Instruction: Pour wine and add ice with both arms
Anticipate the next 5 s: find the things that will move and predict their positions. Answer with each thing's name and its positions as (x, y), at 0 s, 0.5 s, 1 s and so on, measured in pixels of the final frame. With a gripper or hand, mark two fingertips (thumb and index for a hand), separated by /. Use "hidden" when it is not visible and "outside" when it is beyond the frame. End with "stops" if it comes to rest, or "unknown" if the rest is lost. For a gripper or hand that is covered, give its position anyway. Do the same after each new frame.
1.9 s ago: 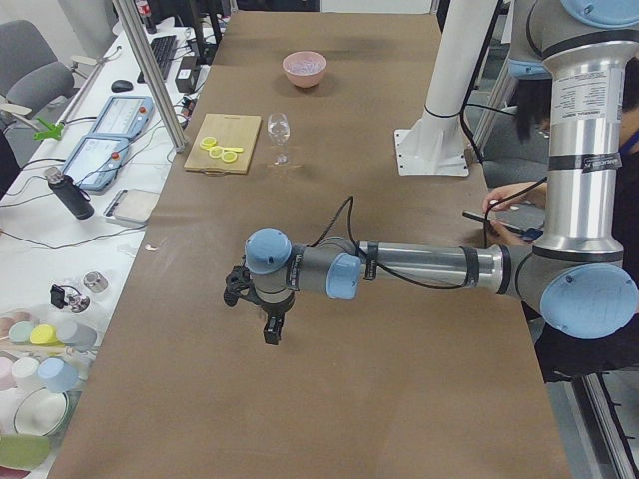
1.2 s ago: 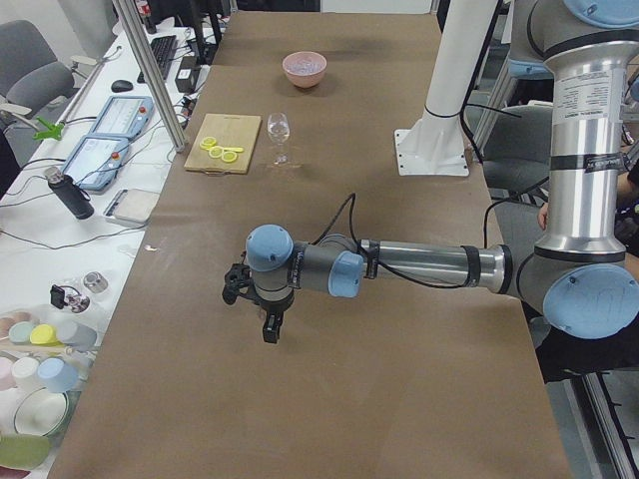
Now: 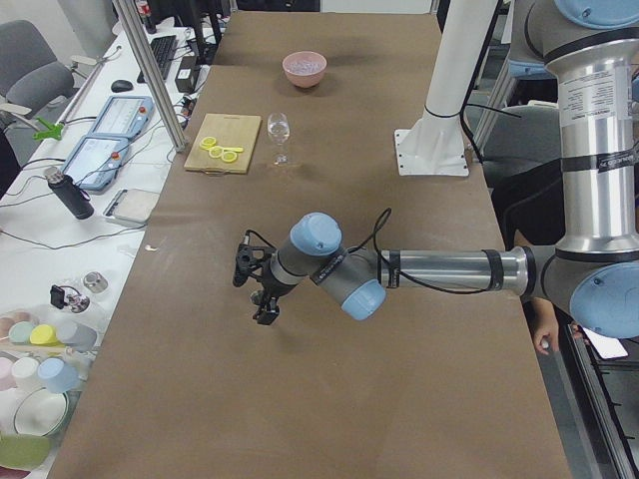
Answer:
hand on the right: (576, 332)/(578, 338) (564, 326)/(570, 337) outside outside outside outside outside outside outside outside outside
robot's left gripper: (257, 318)/(261, 284) (267, 309)/(270, 277) (270, 310)/(273, 280) (271, 314)/(273, 285) (270, 316)/(272, 288) (267, 319)/(268, 291) (268, 319)/(268, 292) (267, 322)/(268, 295) (267, 322)/(268, 295) (264, 319)/(265, 295) (259, 315)/(260, 292)
robot's right gripper: (288, 14)/(292, 6) (280, 32)/(286, 24) (282, 47)/(287, 41) (291, 58)/(295, 54) (297, 65)/(301, 61) (301, 68)/(306, 63) (306, 68)/(310, 63) (307, 70)/(310, 66) (305, 72)/(308, 68) stops

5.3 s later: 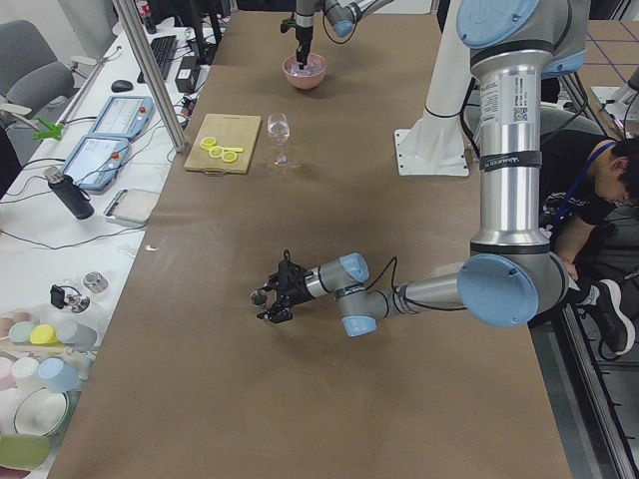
steel jigger: (261, 305) (258, 303) (256, 301) (254, 299) (245, 276) (239, 240) (235, 196) (232, 160) (239, 143) (249, 131) (259, 128)
clear ice cube: (297, 69) (297, 69) (297, 69) (297, 69) (297, 69) (297, 69) (297, 69) (297, 69) (296, 68) (294, 66) (290, 52)
hand on the right: (576, 278)/(567, 278) (576, 278)/(567, 278) (576, 278)/(566, 278) (576, 278)/(566, 278) (576, 278)/(558, 278) stops
robot's left gripper: (258, 318)/(258, 295) (256, 320)/(256, 299) (253, 313)/(253, 304) (251, 308)/(251, 302) (240, 286)/(241, 280) (232, 246)/(233, 241) (228, 204)/(230, 199) (222, 166)/(224, 163) (233, 147)/(235, 144) (244, 137)/(246, 135) (254, 133)/(256, 131)
robot's right gripper: (301, 70)/(304, 66) (299, 67)/(302, 63) (292, 68)/(295, 63) (285, 72)/(288, 67) (286, 70)/(289, 65) (287, 69)/(291, 65) (289, 71)/(293, 66) (292, 73)/(296, 69) (293, 73)/(295, 71) (293, 65)/(295, 63) (288, 50)/(290, 48)

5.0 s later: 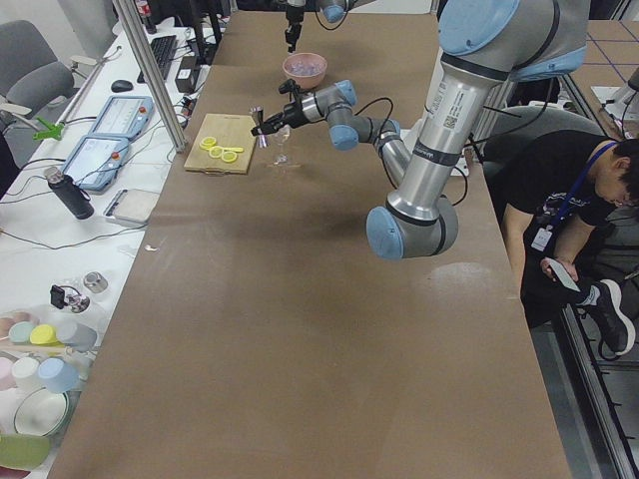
steel jigger: (259, 128) (265, 126) (272, 125) (278, 124) (279, 123) (279, 122) (279, 123) (279, 121) (279, 118) (279, 114) (264, 131)
clear ice cube: (291, 52) (286, 52) (281, 51) (276, 51) (274, 53) (273, 55) (272, 53) (270, 50) (267, 46) (265, 42) (267, 57)
robot's left gripper: (254, 133)/(255, 131) (263, 129)/(264, 127) (269, 133)/(271, 132) (271, 131)/(273, 131) (272, 129)/(273, 129) (272, 130)/(274, 131) (272, 132)/(274, 133) (272, 132)/(274, 133) (272, 133)/(274, 134) (271, 124)/(274, 125) (263, 126)/(264, 125)
robot's right gripper: (288, 50)/(290, 49) (282, 45)/(283, 44) (279, 48)/(280, 46) (275, 53)/(276, 50) (275, 56)/(275, 54) (272, 56)/(273, 53) (271, 54)/(272, 52) (269, 51)/(270, 49) (266, 44)/(266, 42) (265, 43)/(265, 40) (263, 54)/(264, 52)

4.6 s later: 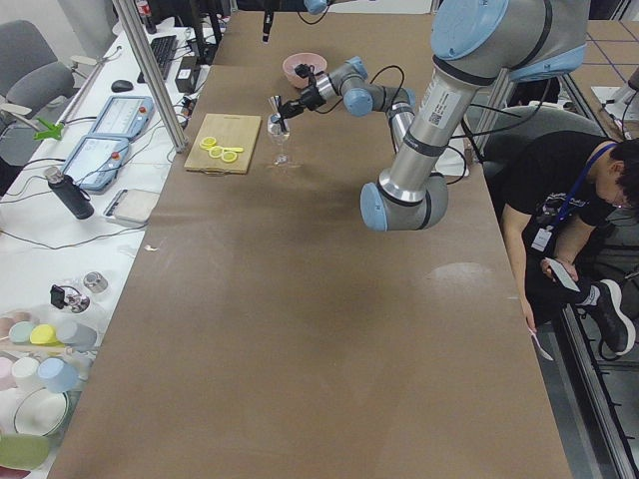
steel jigger: (279, 114) (261, 134) (244, 154) (232, 177) (222, 229) (216, 277) (220, 286) (224, 295) (230, 302) (239, 299) (243, 300)
clear ice cube: (265, 42) (267, 60) (270, 78) (273, 89) (273, 104) (271, 117) (272, 118) (273, 119) (274, 122) (277, 129) (279, 133)
robot's left gripper: (271, 123)/(273, 123) (260, 128)/(262, 127) (239, 155)/(241, 152) (218, 204)/(221, 199) (212, 253)/(214, 247) (218, 291)/(220, 284) (213, 311)/(215, 304) (214, 316)/(215, 309) (229, 312)/(231, 305) (239, 309)/(240, 303) (242, 307)/(243, 301)
robot's right gripper: (264, 43)/(265, 40) (263, 58)/(263, 55) (267, 79)/(267, 77) (271, 98)/(272, 96) (266, 111)/(267, 108) (269, 120)/(270, 117) (271, 123)/(272, 120) (271, 123)/(272, 120) (272, 119)/(273, 116) (269, 109)/(272, 100) (256, 80)/(260, 71)

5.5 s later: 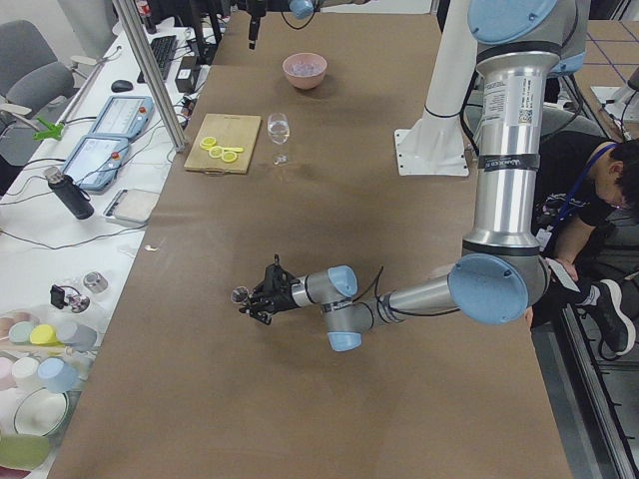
steel jigger: (244, 302) (246, 302) (248, 302) (252, 302) (256, 304) stops
hand on the left: (532, 319)/(528, 326) (533, 323)/(529, 329) (535, 326)/(531, 332) (535, 327)/(531, 333) (534, 327)/(530, 332) outside outside outside outside (537, 338)/(533, 343) (537, 338)/(533, 344)
robot's left gripper: (241, 311)/(242, 305) (244, 310)/(245, 304) (245, 310)/(246, 304) (246, 313)/(249, 299) (249, 317)/(254, 291) (256, 313)/(261, 286) (257, 310)/(262, 283) (257, 316)/(262, 288) (248, 313)/(254, 285) (232, 311)/(240, 282) (225, 321)/(236, 292)
robot's right gripper: (250, 45)/(253, 36) (258, 24)/(262, 15) (278, 16)/(280, 8) (292, 17)/(294, 9) (293, 17)/(296, 10) (291, 17)/(293, 9) (290, 16)/(292, 9) stops

